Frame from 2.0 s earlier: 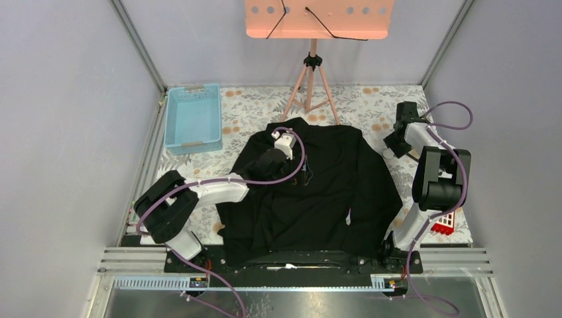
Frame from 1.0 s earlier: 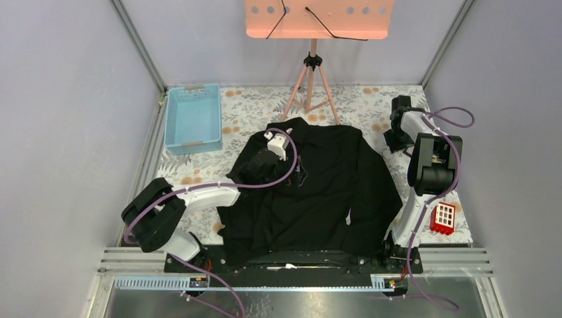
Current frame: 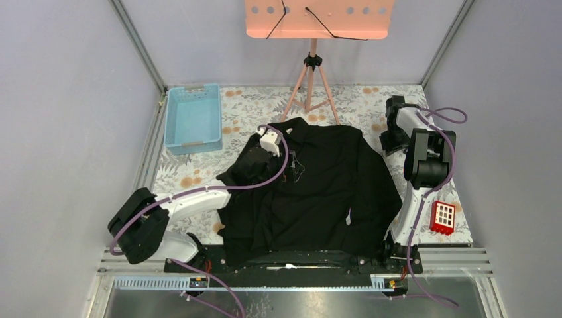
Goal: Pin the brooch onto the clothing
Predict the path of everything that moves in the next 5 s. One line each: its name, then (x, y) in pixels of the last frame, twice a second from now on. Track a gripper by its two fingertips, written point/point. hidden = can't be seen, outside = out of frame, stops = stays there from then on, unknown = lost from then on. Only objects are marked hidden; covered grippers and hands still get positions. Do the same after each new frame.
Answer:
robot's left gripper: (282, 161)/(303, 167) (279, 162)/(300, 167) (278, 162)/(299, 168) (278, 162)/(299, 168) (277, 165)/(299, 169) (265, 178)/(287, 180) (260, 187)/(281, 187) (267, 188)/(289, 189) (262, 171)/(286, 177) (242, 164)/(266, 169) (242, 165)/(265, 170)
robot's right gripper: (386, 150)/(388, 156) (387, 154)/(388, 154) (387, 154)/(387, 154) (392, 153)/(392, 153) (386, 158)/(386, 158) (346, 165)/(346, 165) (308, 193)/(314, 193) (312, 193)/(319, 193) (312, 192)/(319, 192) (303, 184)/(307, 184) (308, 189)/(311, 189)

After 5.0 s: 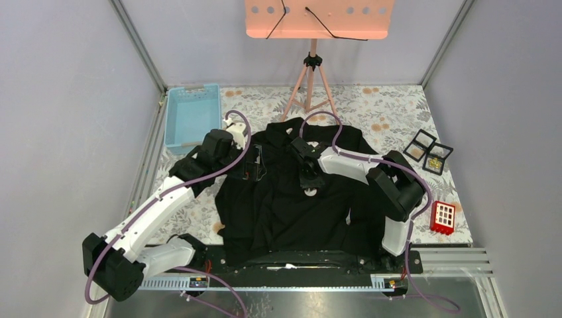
round brooch: (310, 190) (311, 184) (312, 177) (312, 173) (313, 174) (311, 180) (308, 200) stops
robot's left gripper: (242, 165)/(265, 170) (243, 165)/(266, 170) (258, 166)/(279, 169) (286, 170)/(301, 169) (298, 177)/(309, 177) (304, 176)/(309, 175) (306, 175)/(308, 174) (271, 171)/(283, 172) (263, 159)/(277, 161) (257, 158)/(271, 161) (256, 158)/(272, 161)
robot's right gripper: (308, 189)/(311, 189) (311, 189)/(311, 189) (312, 176)/(312, 176) (313, 171)/(313, 171) (314, 173)/(314, 173) (313, 174)/(313, 174) (314, 176)/(314, 176) (308, 195)/(315, 194) (305, 199)/(307, 200) stops

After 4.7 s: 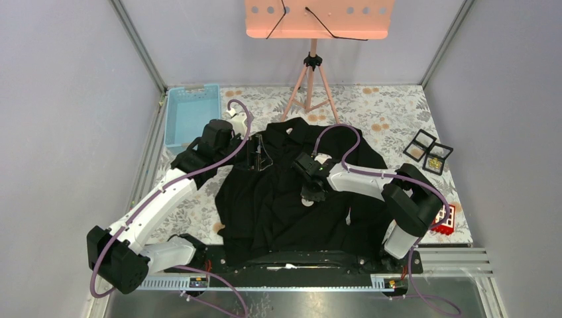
round brooch: (307, 200) (305, 199) (304, 199) (304, 199) (304, 199) (302, 199) (301, 195) (298, 193) (295, 194) (295, 194) (296, 189)
robot's left gripper: (256, 158)/(271, 161) (257, 159)/(272, 162) (267, 183)/(281, 182) (277, 188)/(290, 186) (276, 187)/(289, 184) (276, 186)/(289, 183) (279, 190)/(291, 187) (289, 193)/(296, 191) (294, 191)/(296, 190) stops
robot's right gripper: (308, 198)/(309, 199) (305, 195)/(305, 195) (303, 196)/(303, 196) (304, 196)/(305, 196) (303, 201)/(305, 201) (303, 200)/(303, 200) (300, 195)/(300, 195) (298, 193)/(298, 193) (296, 194)/(296, 194) (296, 195)/(296, 195) (296, 188)/(312, 188)

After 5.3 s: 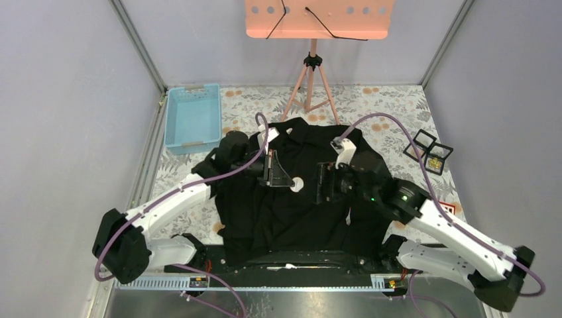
round brooch: (297, 184) (293, 200) (292, 204) (292, 204) (293, 203) (293, 203) (293, 202) (293, 204) (291, 198) (288, 191) (283, 191)
robot's left gripper: (294, 184)/(295, 184) (290, 200)/(290, 200) (290, 201)/(290, 201) (290, 201)/(290, 201) (290, 201)/(290, 201) (291, 201)/(291, 201) (291, 199)/(291, 199) (291, 202)/(291, 202) (291, 196)/(291, 196) (286, 191)/(286, 191) (280, 190)/(280, 190)
robot's right gripper: (299, 192)/(316, 186) (295, 201)/(302, 193) (289, 204)/(292, 200) (291, 205)/(292, 203) (291, 204)/(291, 203) (291, 202)/(292, 202) (292, 201)/(293, 200) (296, 206)/(303, 200) (303, 204)/(315, 194) (298, 208)/(310, 200) (294, 216)/(300, 200)

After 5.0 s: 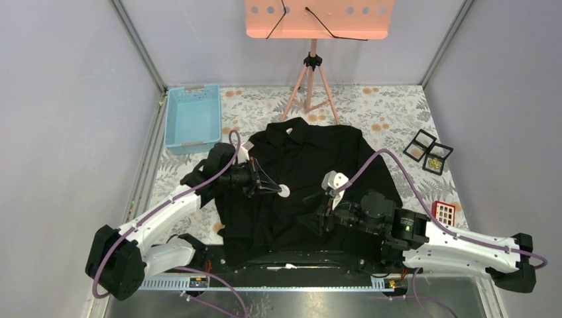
round brooch: (284, 191) (279, 193) (278, 195) (277, 196) (276, 198) (275, 198) (274, 198) (274, 198) (274, 197) (285, 194) (305, 177)
robot's left gripper: (281, 190)/(281, 189) (277, 192)/(277, 192) (275, 193)/(275, 193) (274, 195)/(274, 194) (273, 197)/(273, 196) (272, 197)/(272, 197) (272, 197)/(272, 197) (272, 198)/(272, 198) (271, 198)/(273, 194) (255, 184)/(269, 175) (265, 170)/(286, 187)
robot's right gripper: (295, 216)/(302, 200) (284, 222)/(288, 208) (280, 217)/(284, 205) (278, 216)/(282, 205) (279, 214)/(282, 203) (277, 214)/(280, 204) (276, 211)/(280, 202) (272, 207)/(276, 199) (274, 200)/(275, 198) (286, 196)/(286, 196) (310, 172)/(311, 172)

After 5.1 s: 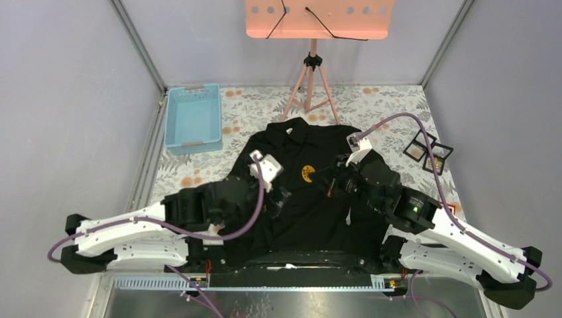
round brooch: (308, 173) (306, 179) (303, 182) (301, 182) (301, 180) (299, 178) (298, 178) hidden hidden hidden hidden
robot's left gripper: (269, 171)/(290, 192) (282, 171)/(303, 197) (295, 181)/(308, 204) (298, 180)/(305, 190) (300, 182)/(302, 186) (300, 184)/(301, 184) (289, 176)/(289, 177) (260, 161)/(261, 161) (267, 159)/(267, 160) (261, 155)/(261, 155) (260, 161)/(261, 161)
robot's right gripper: (310, 174)/(311, 174) (307, 185)/(308, 185) (305, 181)/(305, 182) (304, 182)/(304, 182) (302, 181)/(302, 181) (300, 180)/(302, 182) (320, 172)/(324, 179) (335, 170)/(344, 175) (334, 177)/(351, 179) (338, 180)/(354, 181) (346, 182)/(360, 185)

